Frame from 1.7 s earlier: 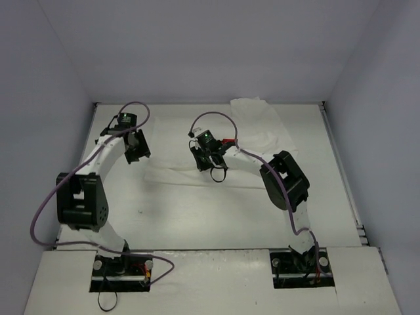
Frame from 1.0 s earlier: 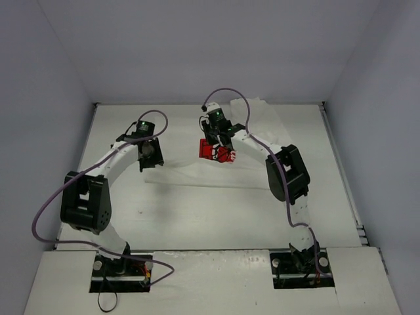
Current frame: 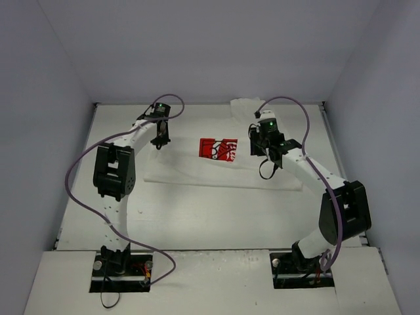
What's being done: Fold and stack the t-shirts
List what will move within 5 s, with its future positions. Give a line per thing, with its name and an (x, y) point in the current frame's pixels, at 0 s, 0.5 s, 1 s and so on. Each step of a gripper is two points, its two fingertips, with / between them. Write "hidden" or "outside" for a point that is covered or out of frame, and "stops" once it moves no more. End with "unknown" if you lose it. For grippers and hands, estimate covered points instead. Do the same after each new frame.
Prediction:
white t-shirt with red print: (223, 150) (223, 150) (220, 157) (214, 168) stops
robot's left gripper: (161, 145)/(163, 145) (153, 168)/(158, 168) (149, 175)/(153, 174) (138, 202)/(143, 200) (123, 136)/(132, 133) (130, 140)/(138, 138) (133, 144)/(141, 143) (136, 143)/(141, 143) stops
robot's right gripper: (253, 148)/(261, 147) (266, 156)/(279, 158) (274, 171)/(286, 176) (284, 188)/(296, 196) (281, 131)/(289, 133) (267, 136)/(275, 135) (264, 136)/(272, 134) (264, 136)/(272, 134) (262, 135)/(272, 132) (260, 133)/(269, 131) (261, 131)/(265, 130)

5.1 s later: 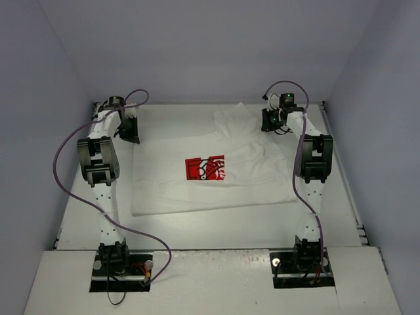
robot's left gripper: (137, 144)/(139, 143) (136, 143)/(138, 143) (132, 135)/(134, 135) (131, 142)/(133, 141) (124, 143)/(126, 142) (125, 163)/(126, 162) (125, 168)/(127, 167) (125, 132)/(126, 131) (131, 150)/(132, 150) (126, 143)/(128, 143) (128, 161)/(130, 160)
robot's right gripper: (261, 131)/(264, 130) (262, 130)/(264, 130) (265, 124)/(266, 123) (267, 126)/(269, 125) (271, 129)/(273, 129) (272, 147)/(274, 147) (273, 152)/(275, 152) (274, 143)/(276, 143) (275, 146)/(276, 146) (277, 145)/(279, 144) (279, 150)/(281, 150)

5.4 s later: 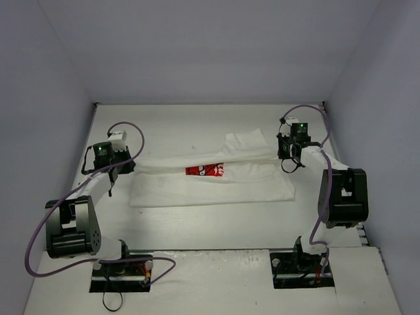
robot's left gripper: (132, 163)/(133, 163) (128, 161)/(133, 160) (127, 150)/(134, 149) (148, 161)/(154, 161) (158, 150)/(165, 150) (205, 127)/(214, 129) (224, 133)/(232, 135) (233, 138)/(234, 138) (233, 125)/(234, 125) (233, 127)/(235, 127) (244, 148)/(245, 149)
robot's right gripper: (279, 154)/(281, 154) (280, 150)/(292, 151) (268, 139)/(276, 139) (239, 143)/(248, 141) (255, 126)/(267, 123) (256, 135)/(267, 132) (254, 134)/(264, 131) (258, 133)/(260, 132) (262, 121)/(263, 120) (265, 118)/(267, 117) (273, 138)/(274, 138)

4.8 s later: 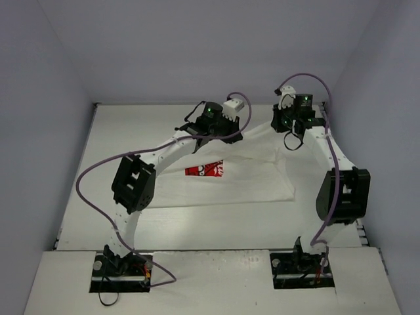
robot's left gripper: (241, 137)/(243, 138) (242, 172)/(243, 173) (242, 185)/(243, 186) (234, 185)/(244, 193) (160, 150)/(175, 149) (127, 164)/(142, 160) (135, 161)/(147, 159) (139, 173)/(147, 172) (136, 176)/(143, 175) (136, 161)/(143, 159) (148, 169)/(154, 168)
robot's right gripper: (271, 124)/(273, 124) (274, 158)/(275, 158) (275, 179)/(277, 179) (273, 185)/(283, 188) (238, 147)/(244, 146) (210, 156)/(215, 150) (203, 160)/(207, 154) (198, 165)/(202, 159) (203, 175)/(205, 172) (199, 177)/(201, 172) (203, 162)/(205, 159)

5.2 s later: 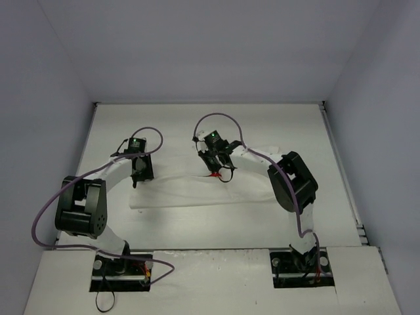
white t-shirt with red print: (212, 179) (219, 180) (219, 180) (220, 176) (217, 168) (214, 165) (214, 165) (217, 164) (225, 164) (220, 166) (220, 166)
robot's left gripper: (144, 180)/(151, 178) (134, 174)/(141, 173) (157, 165)/(165, 167) (156, 177)/(163, 178) (165, 193)/(172, 193) (166, 172)/(182, 175) (167, 187)/(181, 190) (172, 195)/(185, 197) (209, 212)/(220, 213) (181, 196)/(204, 197) (167, 213)/(187, 212)
robot's right gripper: (210, 169)/(212, 167) (223, 173)/(229, 170) (257, 173)/(271, 178) (265, 178)/(276, 185) (249, 129)/(261, 132) (235, 119)/(250, 117) (234, 148)/(250, 150) (235, 129)/(248, 131) (220, 123)/(234, 121) (235, 110)/(259, 106) (260, 179)/(269, 180)

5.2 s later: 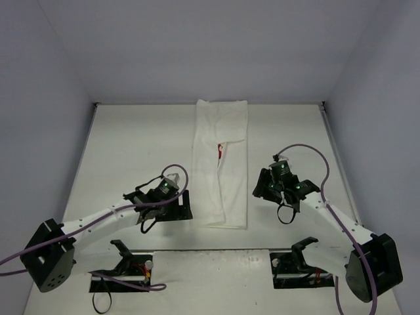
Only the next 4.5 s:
white t-shirt with red print: (220, 166) (220, 166) (220, 166) (220, 166) (221, 167) (220, 163) (220, 152) (221, 148) (221, 146) (222, 144)
robot's left gripper: (172, 217)/(191, 216) (182, 218)/(197, 216) (186, 221)/(199, 219) (193, 223)/(194, 223) (190, 225)/(192, 225) (188, 211)/(190, 211) (188, 175)/(190, 175) (192, 157)/(194, 157) (188, 149)/(197, 147) (183, 134)/(195, 133)
robot's right gripper: (253, 193)/(264, 196) (243, 215)/(253, 217) (238, 219)/(248, 223) (240, 225)/(243, 226) (244, 228)/(246, 229) (242, 212)/(244, 213) (243, 180)/(245, 181) (242, 166)/(244, 166) (243, 152)/(247, 153) (244, 132)/(249, 132)

